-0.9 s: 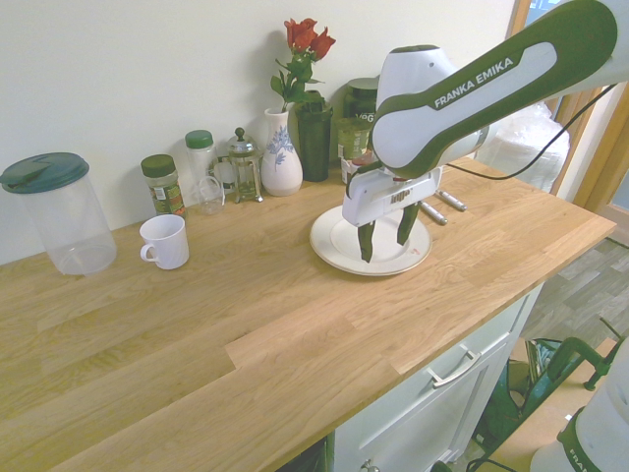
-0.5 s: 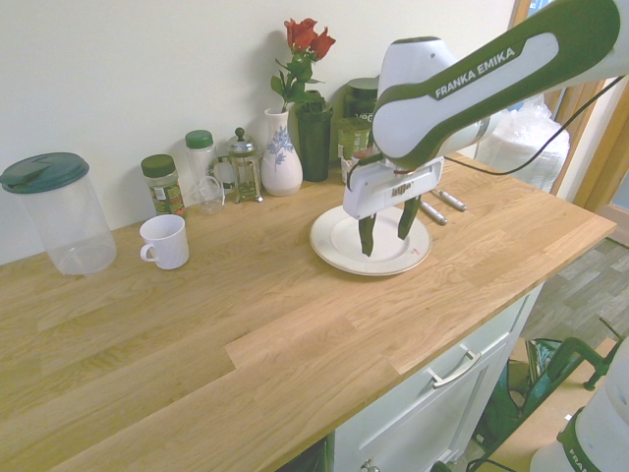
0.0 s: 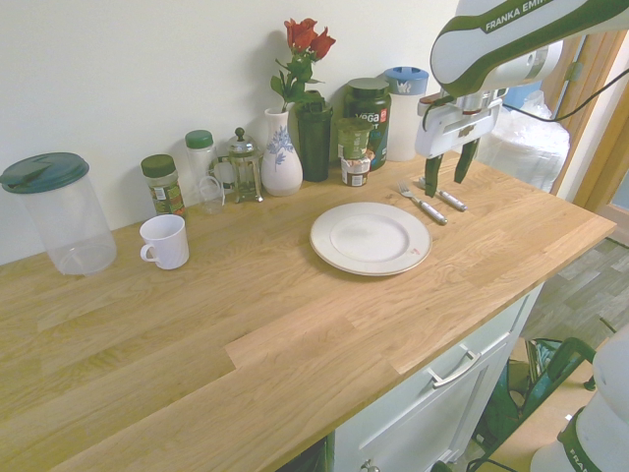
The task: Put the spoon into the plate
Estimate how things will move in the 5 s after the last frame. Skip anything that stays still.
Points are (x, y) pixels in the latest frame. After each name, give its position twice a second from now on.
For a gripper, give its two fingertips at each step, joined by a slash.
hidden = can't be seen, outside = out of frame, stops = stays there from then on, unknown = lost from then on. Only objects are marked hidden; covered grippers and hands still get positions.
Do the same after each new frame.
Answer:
metal spoon: (442, 194) (442, 194) (442, 194) (442, 194) (442, 194) (442, 194) (443, 192) (411, 185) (389, 195) (383, 221) (376, 223)
robot gripper: (430, 197)/(458, 183) (451, 198)/(475, 187) (447, 202)/(471, 192) (442, 206)/(465, 197) (445, 206)/(459, 200) (446, 203)/(454, 199) (448, 201)/(456, 197) (416, 194)/(423, 189) (396, 205)/(403, 199) (391, 232)/(398, 226) (383, 234)/(390, 228)

